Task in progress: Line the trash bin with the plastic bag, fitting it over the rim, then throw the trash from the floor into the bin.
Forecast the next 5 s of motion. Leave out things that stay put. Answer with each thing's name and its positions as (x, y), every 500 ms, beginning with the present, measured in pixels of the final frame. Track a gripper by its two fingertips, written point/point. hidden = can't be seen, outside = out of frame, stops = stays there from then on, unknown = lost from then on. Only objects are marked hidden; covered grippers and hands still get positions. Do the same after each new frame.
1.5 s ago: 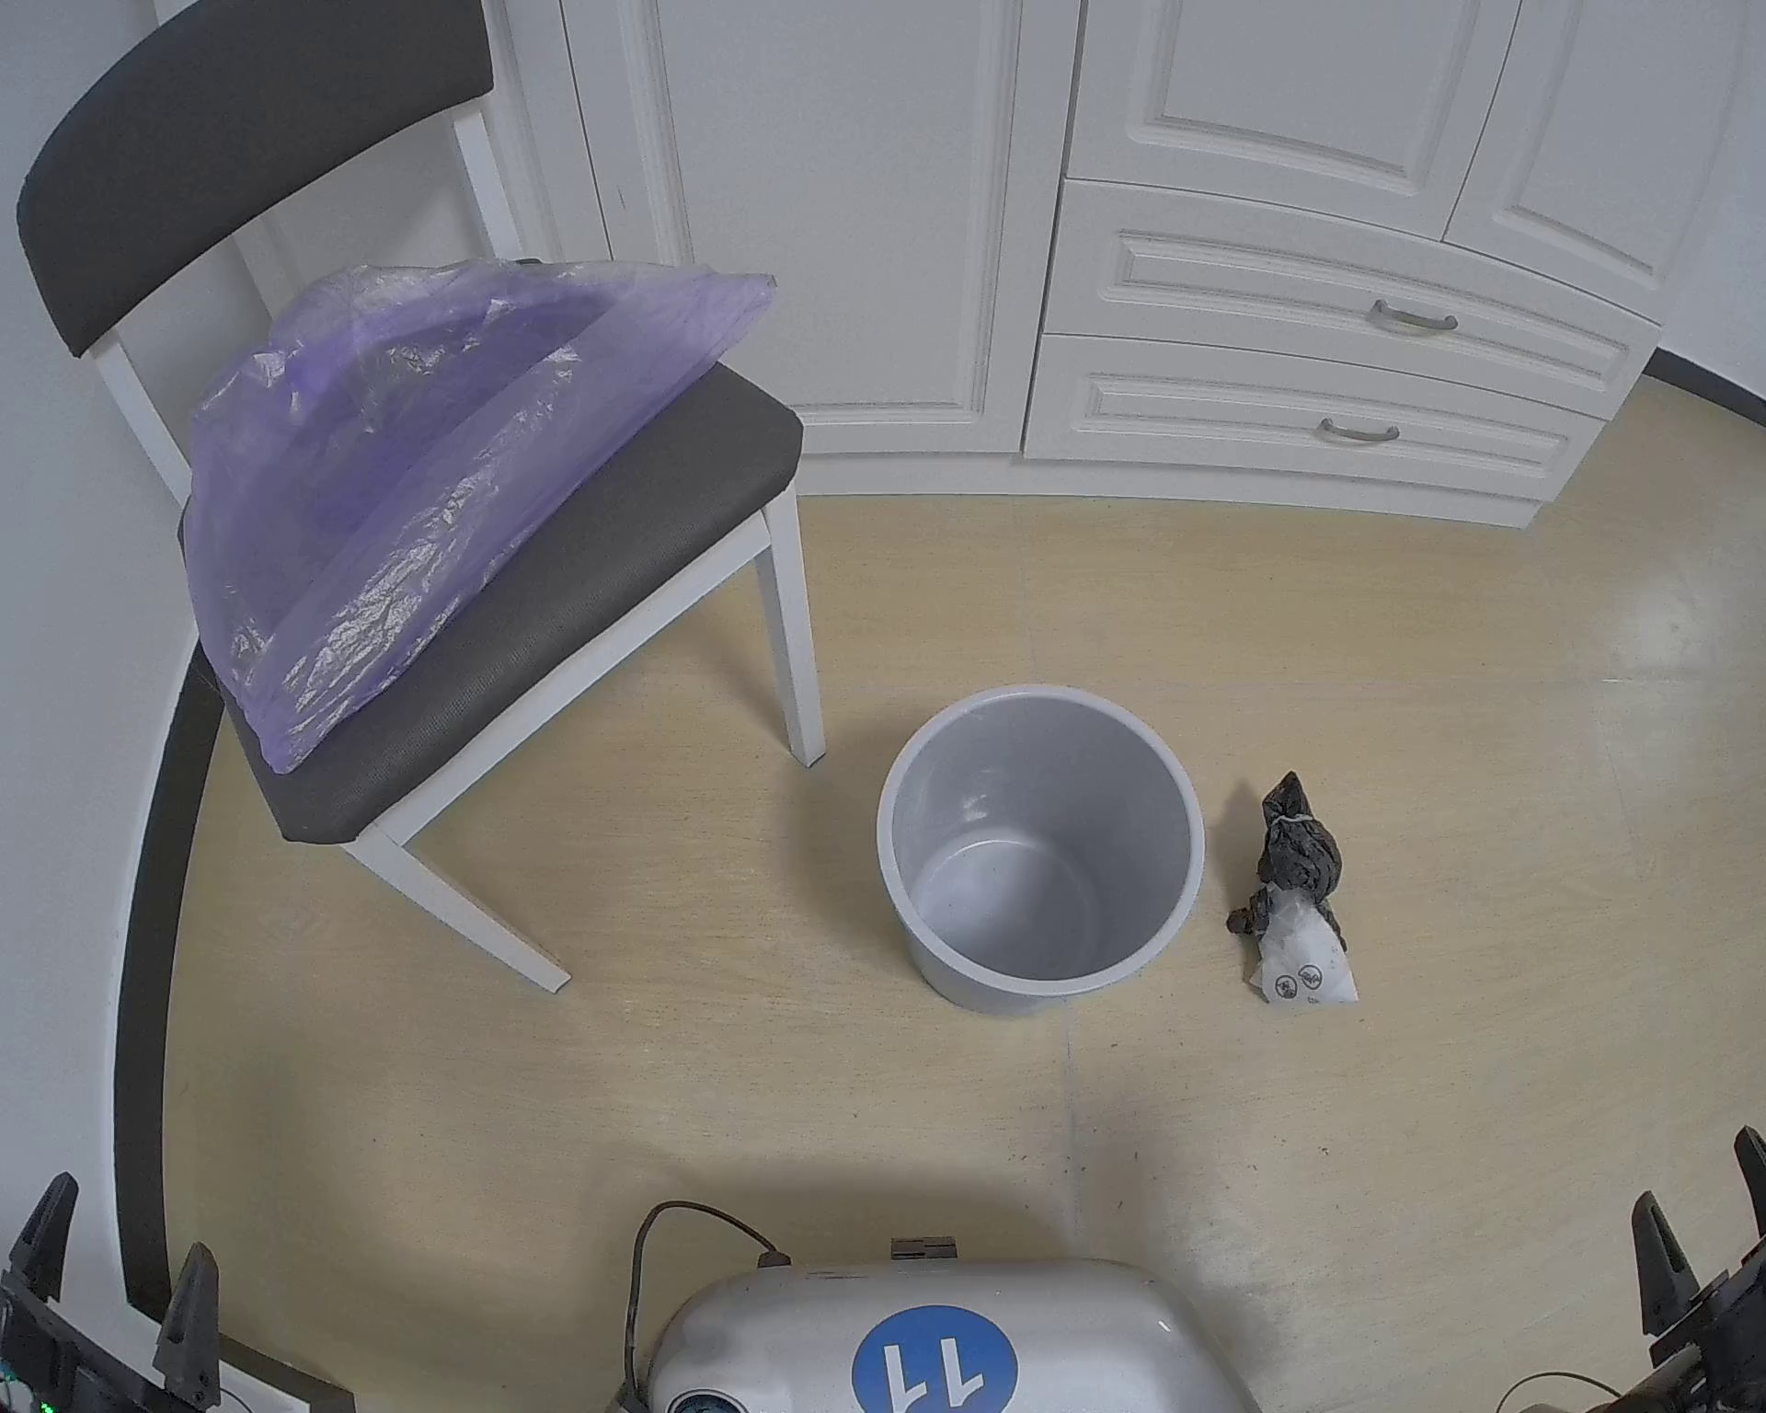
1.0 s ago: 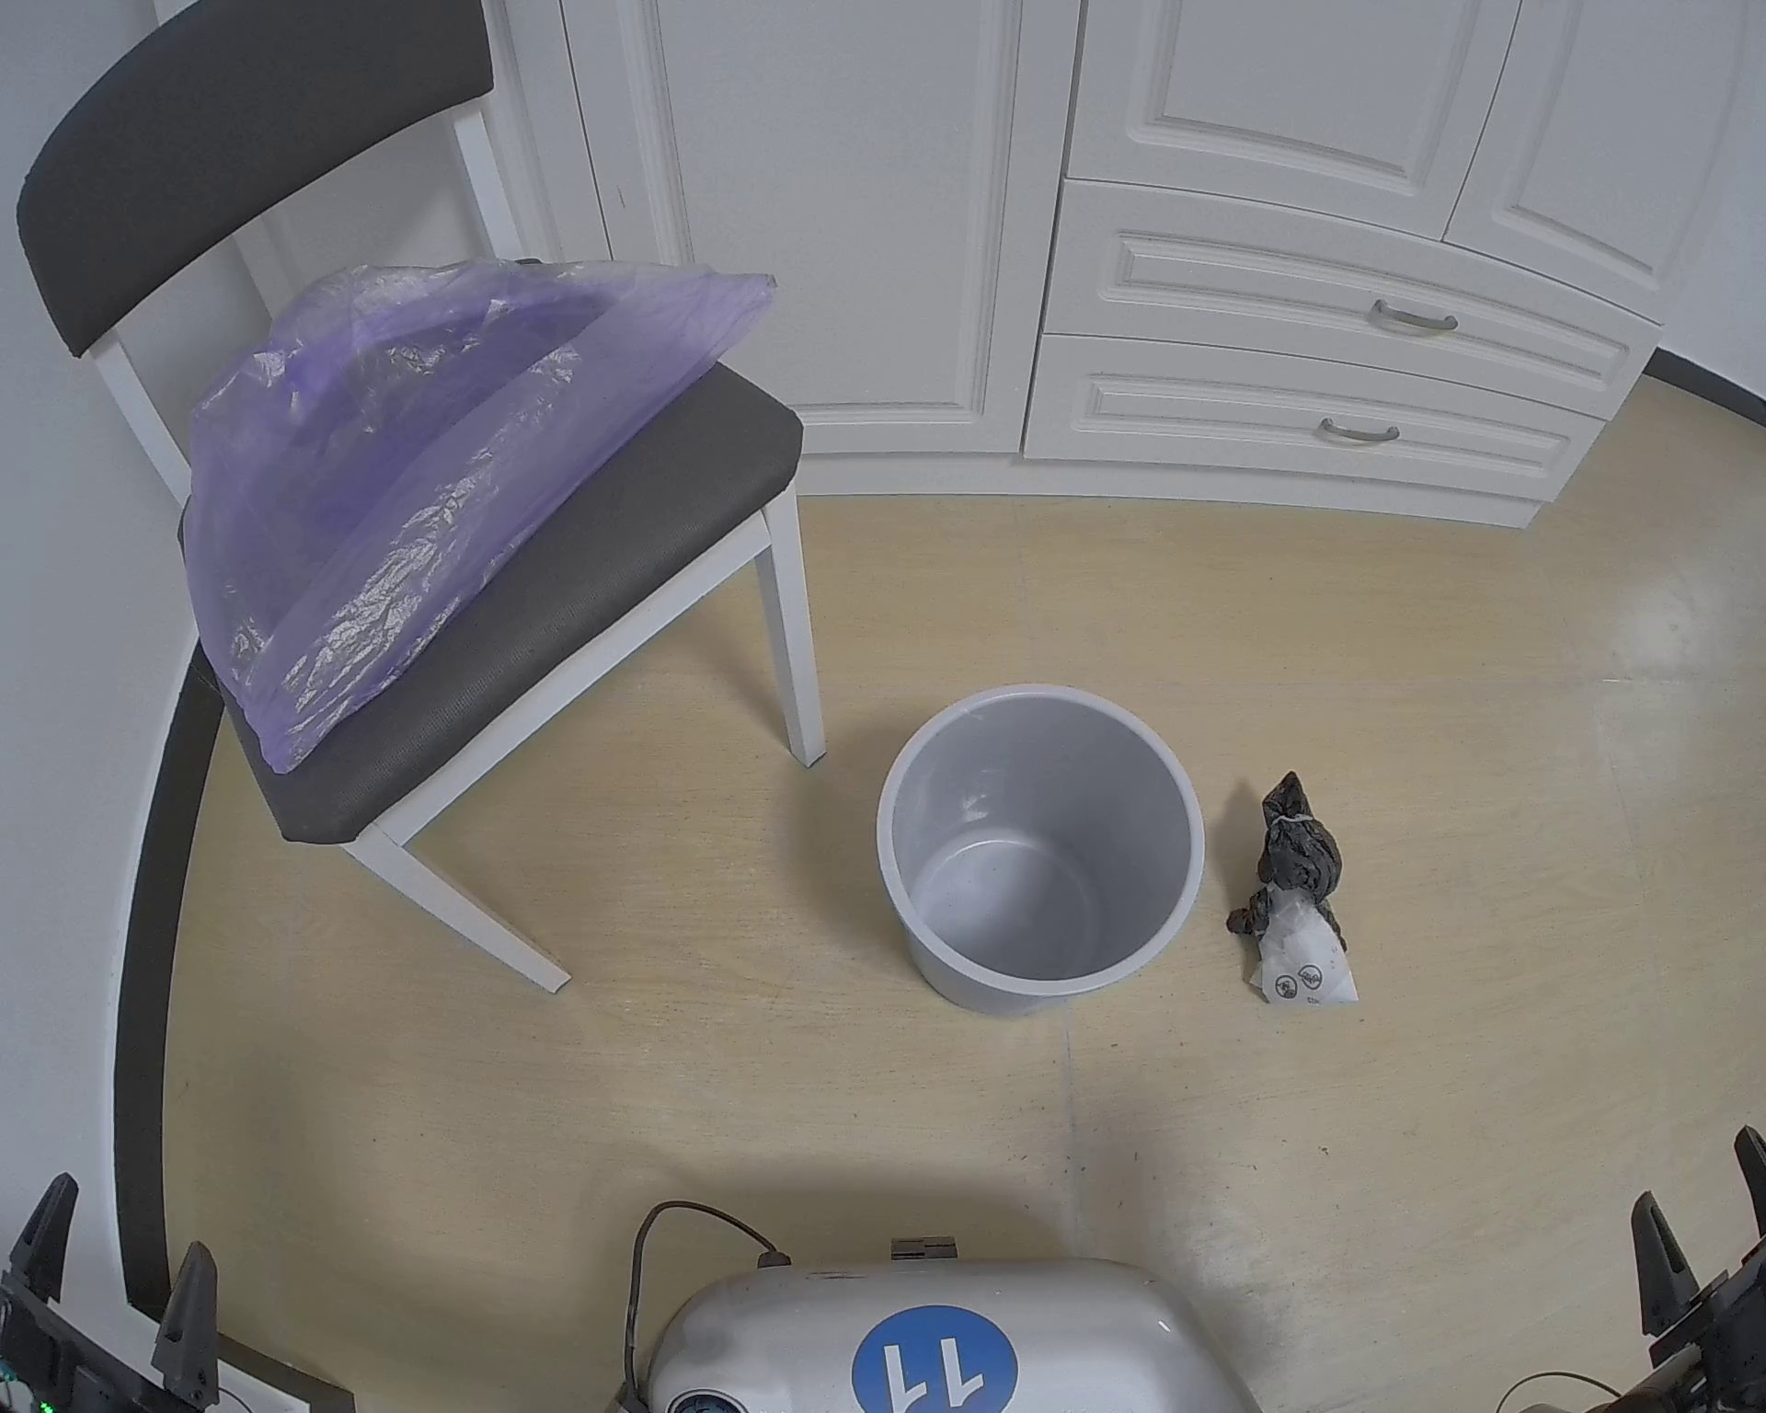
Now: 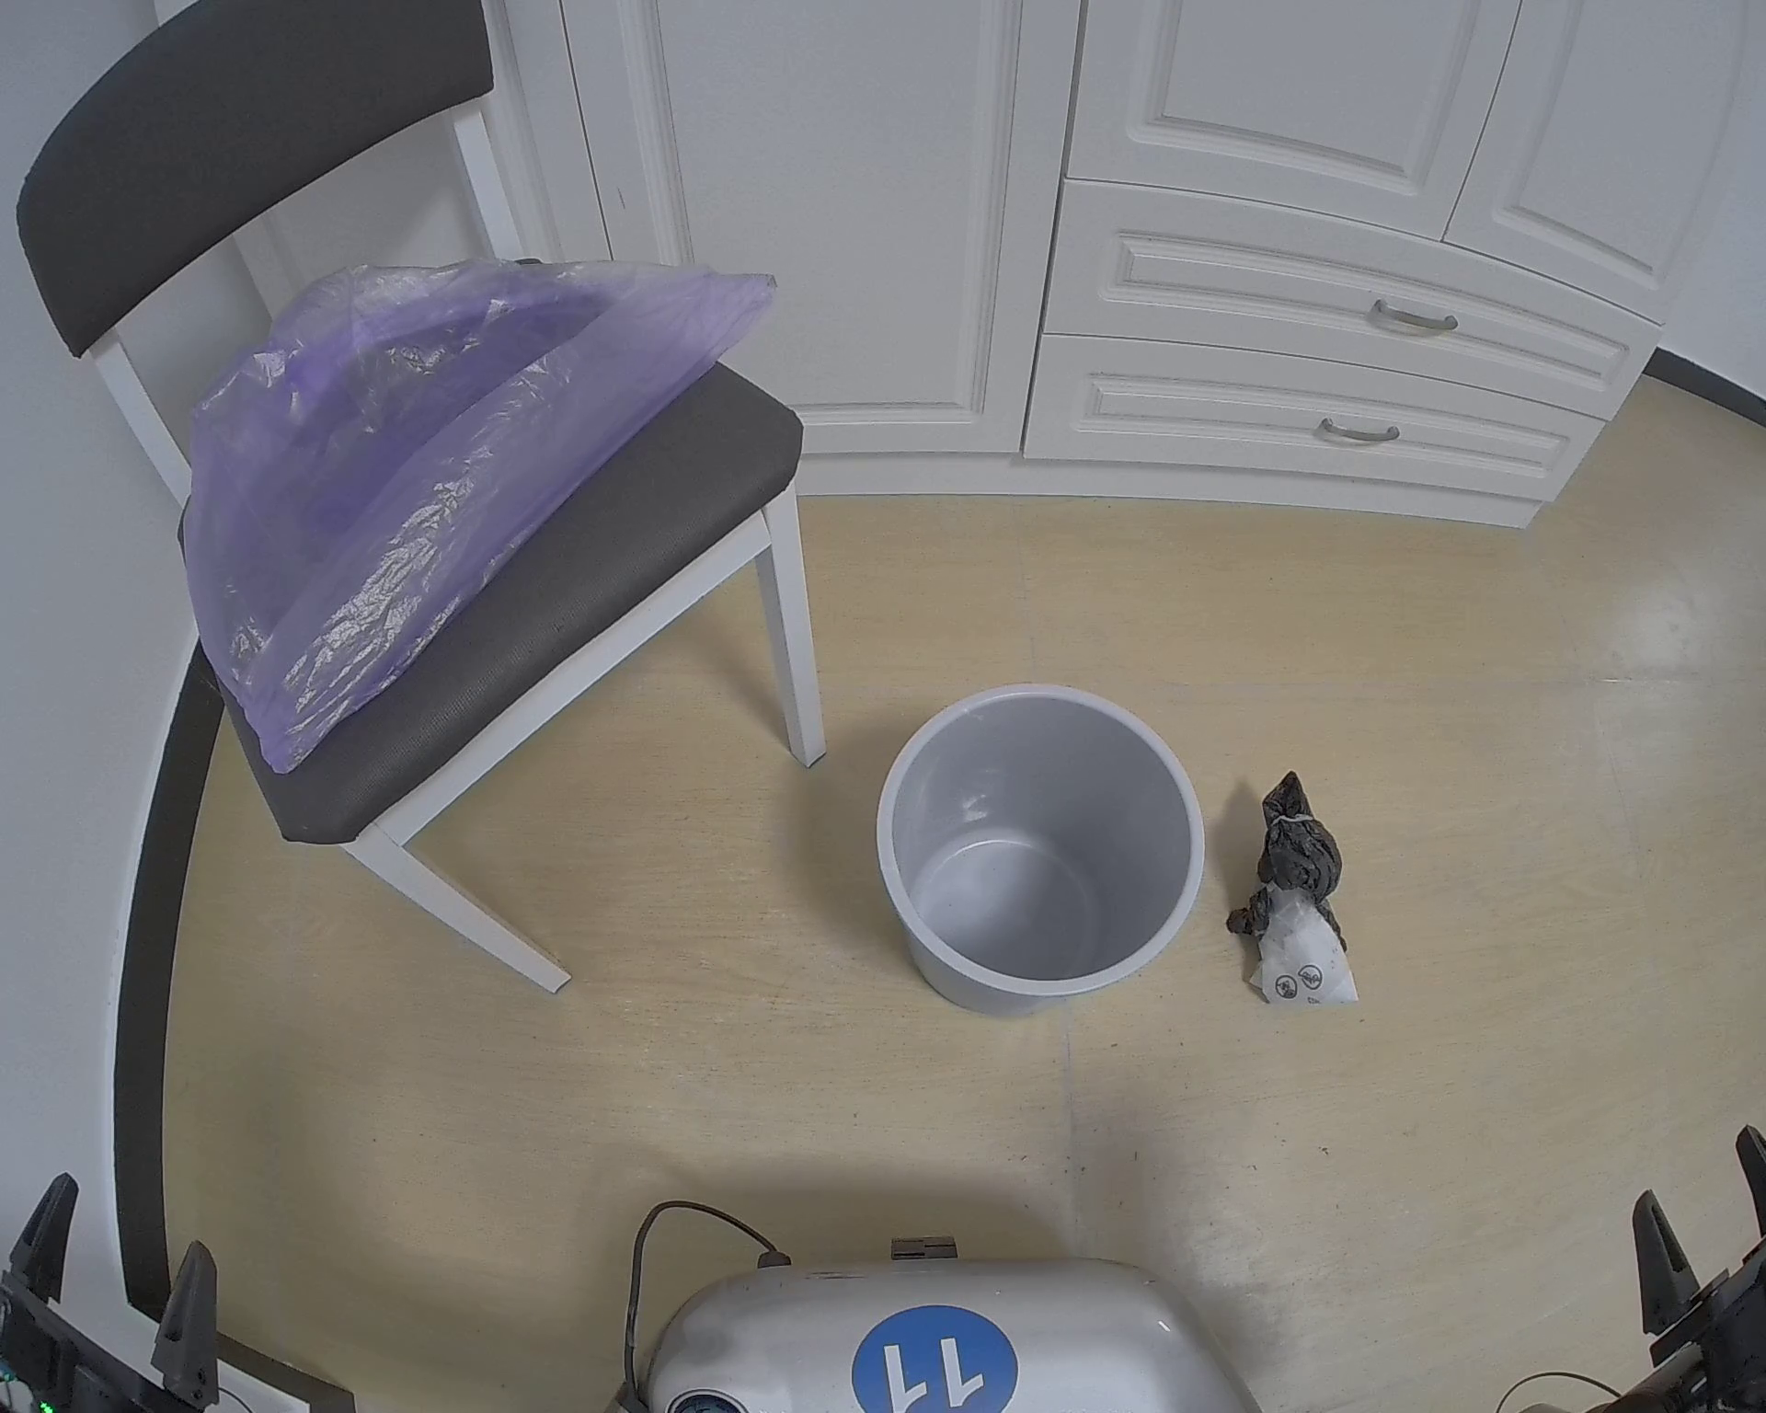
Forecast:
robot's left gripper: (77, 1188)/(204, 1252) (77, 1188)/(205, 1252) (76, 1189)/(202, 1250) (73, 1186)/(196, 1245) outside/(79, 1146) outside/(33, 877) outside/(90, 732) (92, 656)/(237, 675) (190, 601)/(348, 645) (180, 620)/(338, 670) (229, 647)/(387, 709)
robot's right gripper: (1646, 1199)/(1742, 1138) (1644, 1201)/(1742, 1137) (1646, 1199)/(1742, 1137) (1647, 1197)/(1743, 1136) (1743, 1081)/outside (1754, 828)/outside (1674, 708)/(1748, 733) (1619, 724)/(1704, 741) (1630, 707)/(1712, 726) (1683, 672)/(1756, 696) (1674, 693)/(1750, 709)

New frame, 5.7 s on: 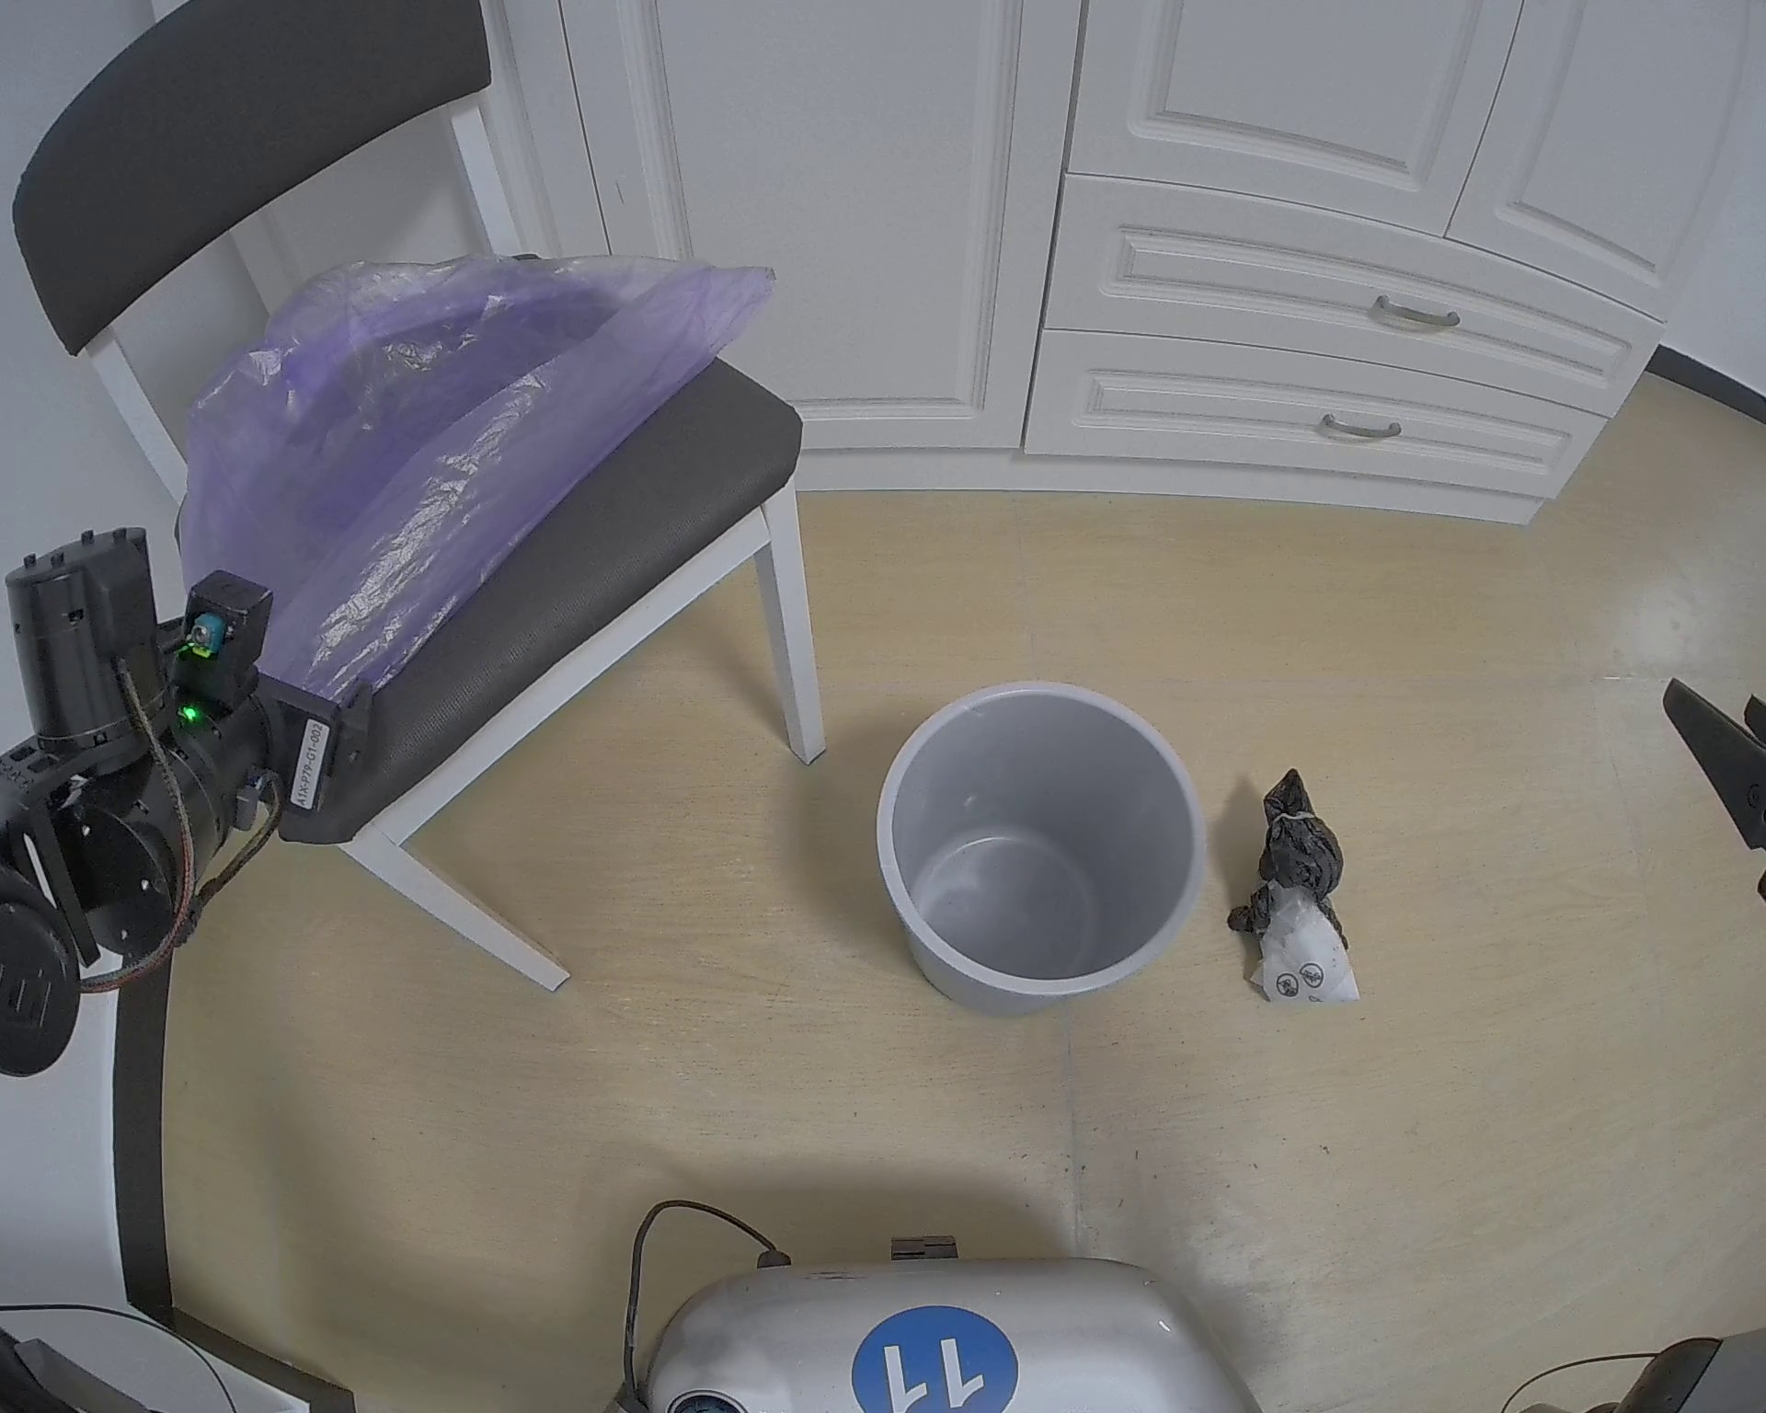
purple plastic bag: (419, 461) (418, 462) (417, 463) (417, 464) (419, 464) (419, 465) (419, 469) (433, 476) (502, 497) (593, 542) (683, 615)
robot's left gripper: (211, 632)/(362, 694) (100, 540)/(245, 577) (149, 585)/(297, 634) (194, 614)/(340, 685) (186, 585)/(330, 649) (208, 616)/(342, 681) (274, 641)/(282, 645) (308, 600)/(317, 604) (432, 559)/(443, 561) (594, 550)/(606, 551) (635, 590)/(648, 593)
robot's right gripper: (1676, 692)/(1751, 708) (1683, 687)/(1756, 704) (1681, 688)/(1755, 704) (1684, 685)/(1757, 702) (1686, 683)/(1758, 701) (1687, 683)/(1759, 701) (1672, 702)/(1747, 716) (1634, 745)/(1719, 748) (1599, 784)/(1693, 778) (1593, 798)/(1691, 786) (1593, 807)/(1693, 788)

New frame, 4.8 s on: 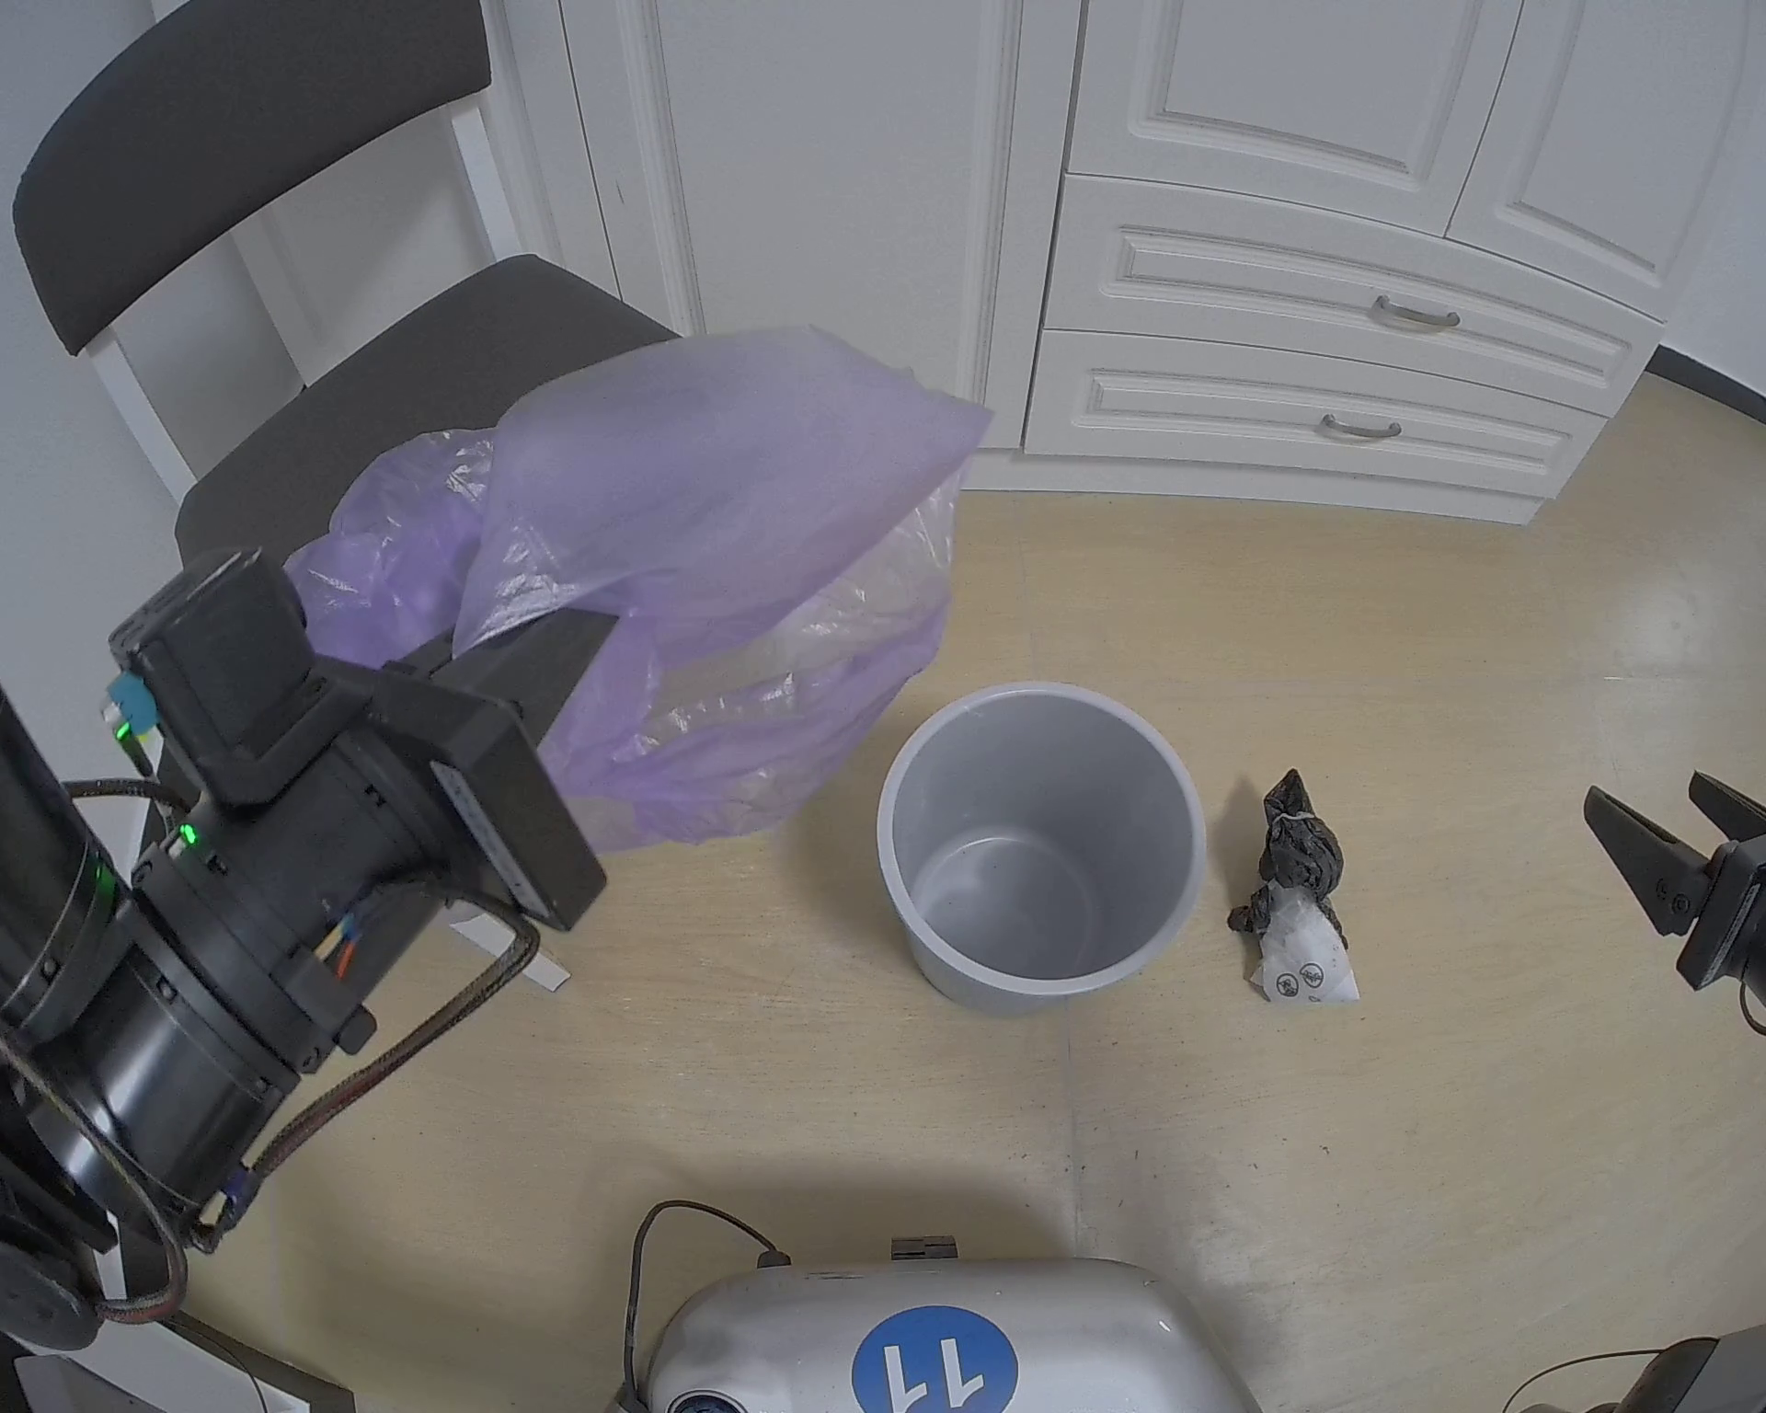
purple plastic bag: (657, 580) (723, 668) (792, 809) (910, 934) (872, 962) (823, 874) (800, 844) (777, 815) (751, 825) (735, 844) (766, 856)
robot's left gripper: (616, 581)/(629, 583) (653, 607)/(667, 610) (673, 674)/(688, 680) (697, 721)/(712, 728) (690, 706)/(705, 713) (651, 578)/(666, 582) (658, 634)/(672, 641) (604, 632)/(615, 642) (556, 535)/(563, 541) (562, 536)/(568, 541) (589, 572)/(596, 580)
robot's right gripper: (1596, 799)/(1694, 784) (1598, 809)/(1698, 787) (1638, 781)/(1730, 763) (1621, 800)/(1714, 777) (1506, 962)/(1611, 907) (1359, 1111)/(1474, 1035) (1399, 1000)/(1510, 955) (1396, 909)/(1500, 905) (1323, 960)/(1437, 943) (1295, 996)/(1413, 974) (1364, 972)/(1369, 971)

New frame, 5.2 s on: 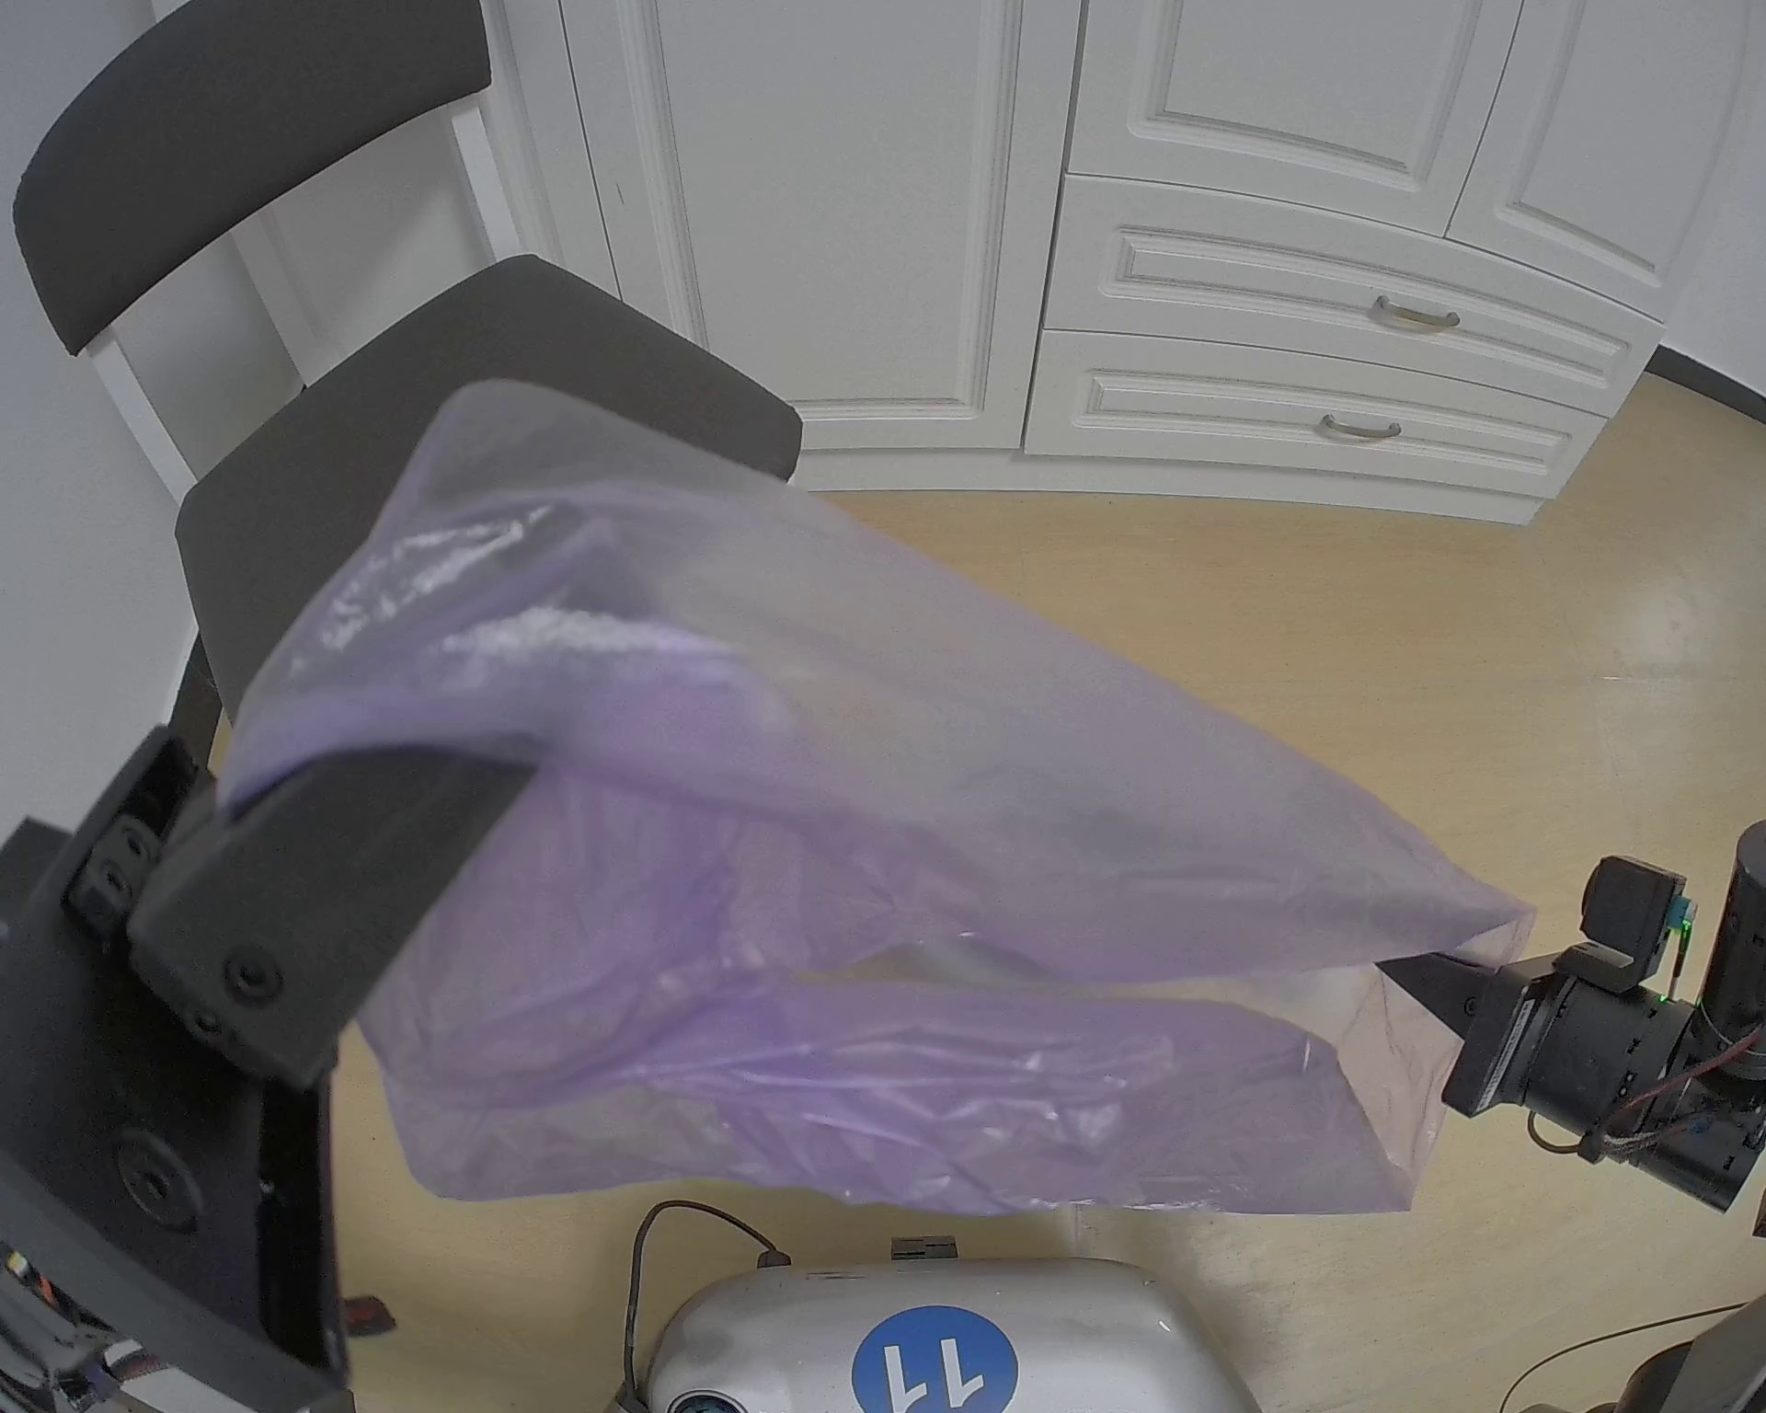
purple plastic bag: (778, 861) (906, 904) (1022, 933) (1096, 942) (1131, 944) (1149, 948) (1153, 927) (1153, 893) (1145, 850) (1134, 836) (1107, 863)
robot's left gripper: (625, 607)/(634, 615) (726, 691)/(739, 700) (771, 747)/(784, 755) (759, 757)/(772, 764) (702, 726)/(716, 732) (706, 733)/(719, 739) (691, 721)/(705, 725) (669, 701)/(682, 705) (649, 688)/(662, 691) (643, 656)/(656, 659) (652, 665)/(665, 668)
robot's right gripper: (1382, 952)/(1387, 951) (1422, 901)/(1427, 901) (1461, 860)/(1466, 860) (1489, 859)/(1495, 859) (1537, 871)/(1543, 867) (1567, 906)/(1572, 901) (1572, 888)/(1578, 884) (1603, 847)/(1609, 844) (1609, 807)/(1615, 804) (1596, 791)/(1602, 788) (1516, 797)/(1522, 795)

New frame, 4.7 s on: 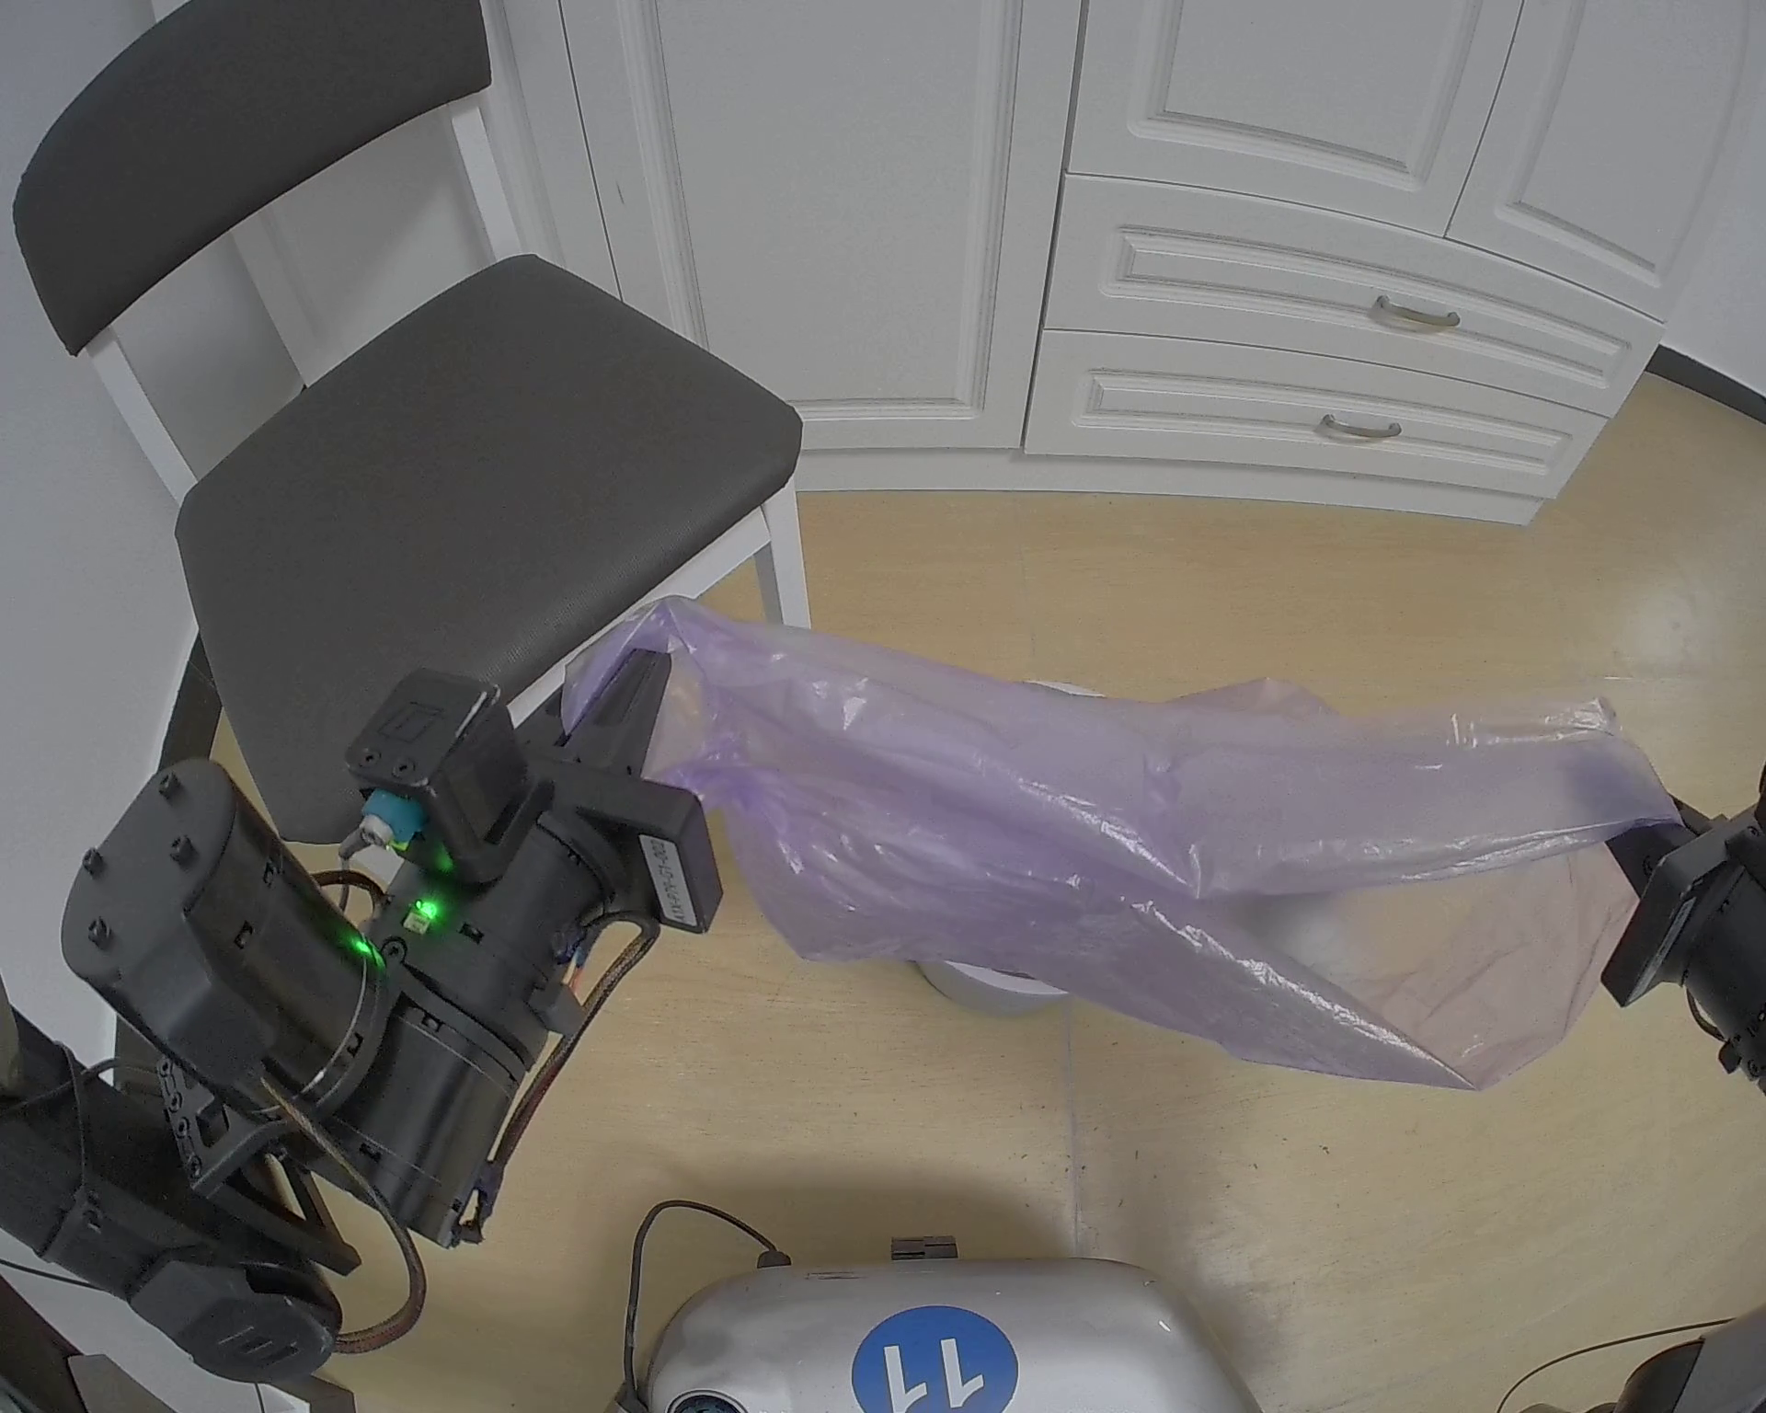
purple plastic bag: (1131, 842) (1090, 878) (1073, 881) (1062, 879) (1062, 867) (1062, 856) (1066, 861) (1069, 866) (1064, 874) stops
robot's left gripper: (650, 652)/(663, 654) (663, 675)/(675, 677) (684, 695)/(694, 697) (666, 711)/(676, 713) (646, 708)/(656, 710) (626, 699)/(636, 702) (641, 731)/(651, 734) (650, 754)/(660, 757) (647, 746)/(657, 750) (641, 750)/(651, 753) (631, 771)/(641, 775)
robot's right gripper: (1577, 769)/(1584, 766) (1476, 820)/(1483, 818) (1425, 843)/(1433, 841) (1455, 844)/(1462, 843) (1482, 855)/(1489, 854) (1505, 851)/(1512, 849) (1510, 837)/(1517, 836) (1519, 841)/(1525, 840) (1516, 886)/(1523, 884) (1521, 900)/(1528, 898) (1528, 894)/(1535, 892)

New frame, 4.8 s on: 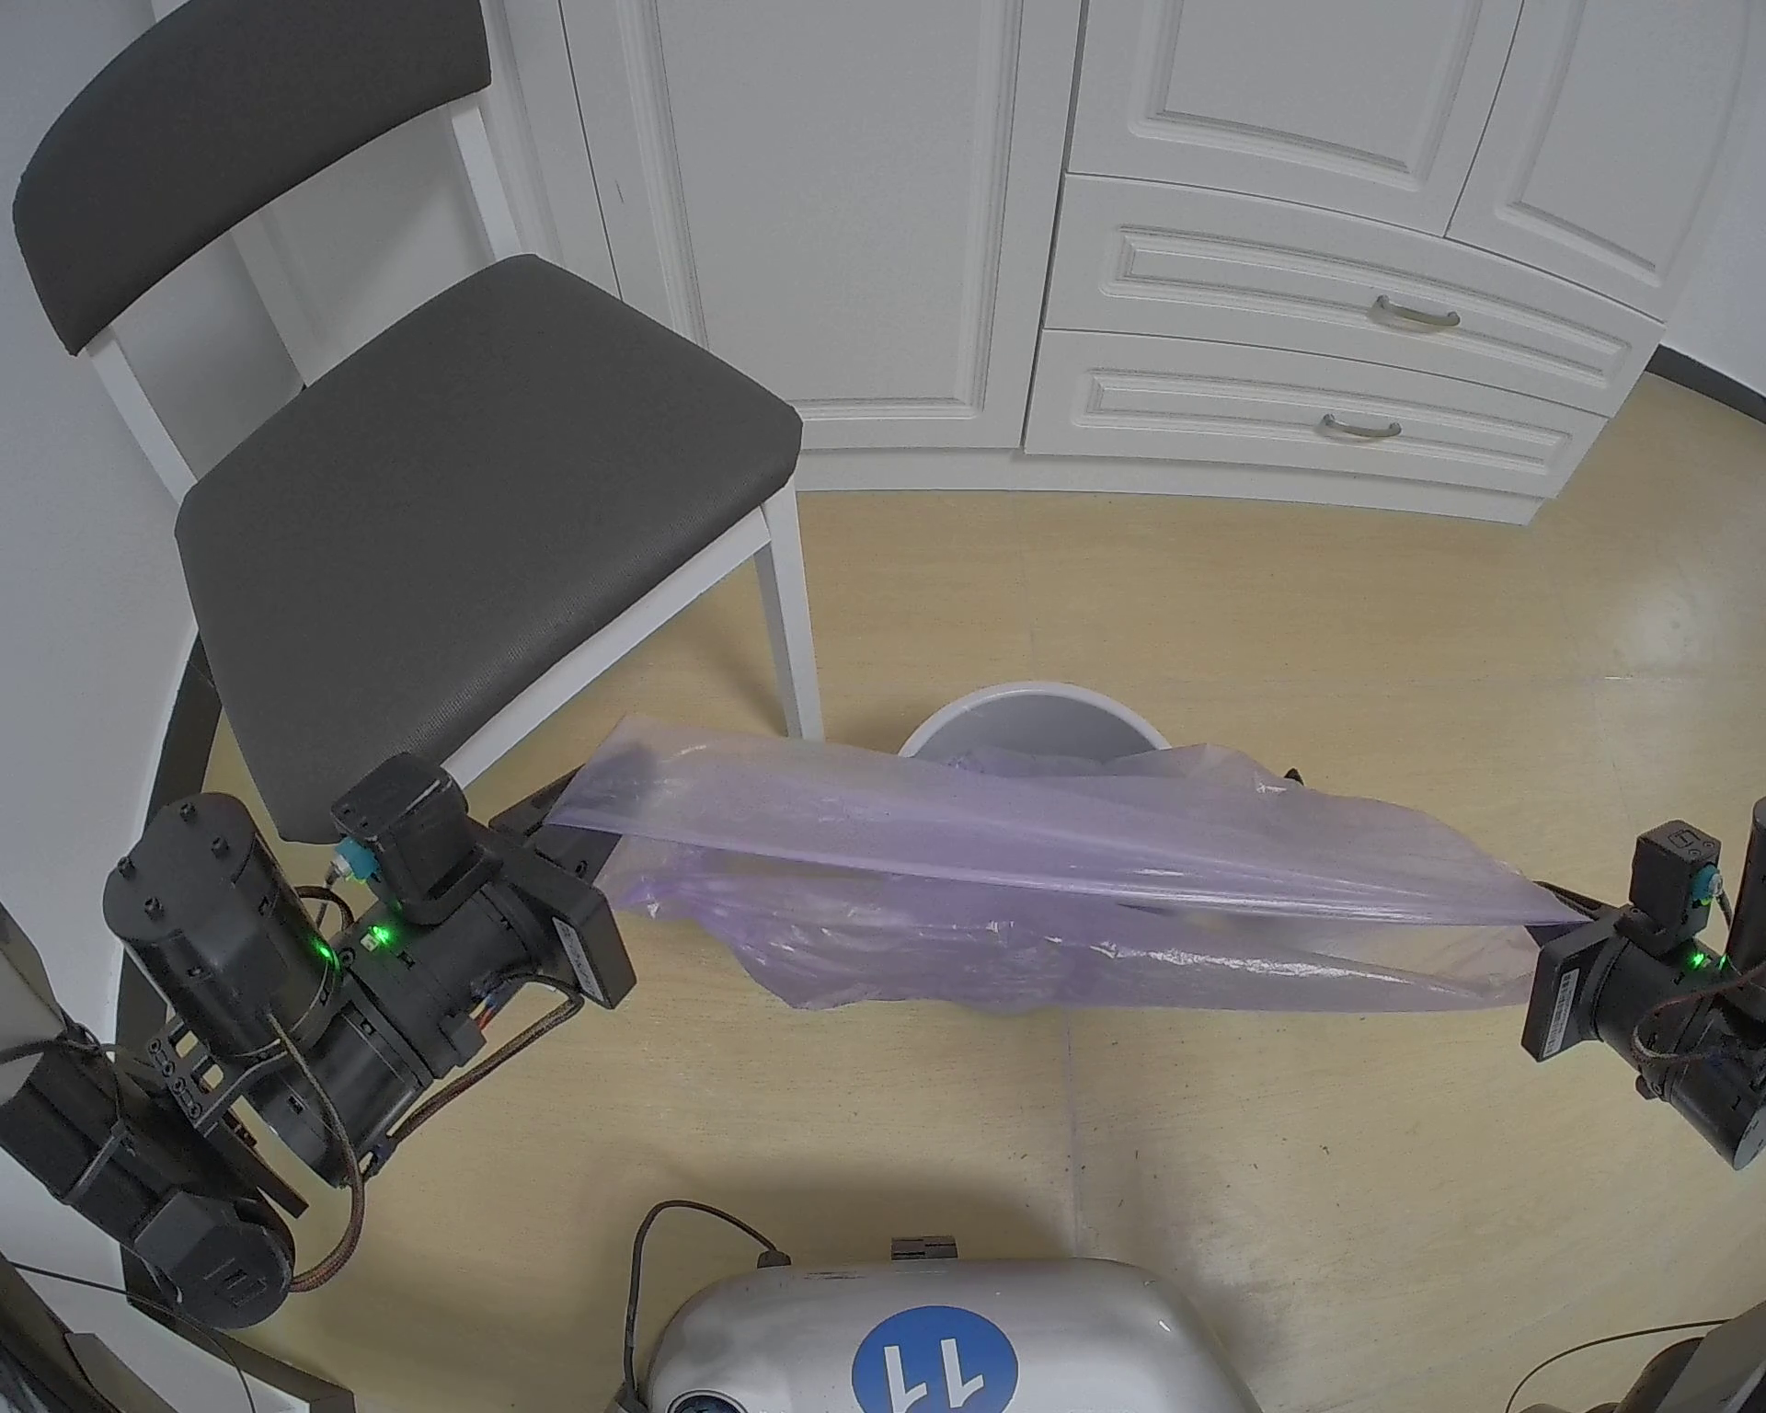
purple plastic bag: (1054, 880) (1053, 879) (1052, 878) (1073, 890) (1101, 907) (1121, 924) (1125, 939) (1120, 946) (1113, 948) (1102, 933) (1077, 906)
robot's left gripper: (637, 766)/(647, 770) (627, 773)/(637, 777) (617, 770)/(626, 774) (636, 771)/(645, 775) (706, 765)/(716, 770) (767, 754)/(778, 759) (795, 751)/(806, 756) (824, 755)/(835, 761) (845, 740)/(857, 744) (853, 712)/(865, 716) (847, 666)/(859, 668)
robot's right gripper: (1526, 897)/(1533, 894) (1535, 891)/(1541, 888) (1542, 887)/(1548, 885) (1537, 894)/(1543, 892) (1539, 858)/(1546, 856) (1513, 828)/(1520, 825) (1492, 825)/(1499, 822) (1462, 831)/(1469, 828) (1413, 840)/(1420, 837) (1375, 838)/(1383, 836) (1333, 824)/(1341, 824)

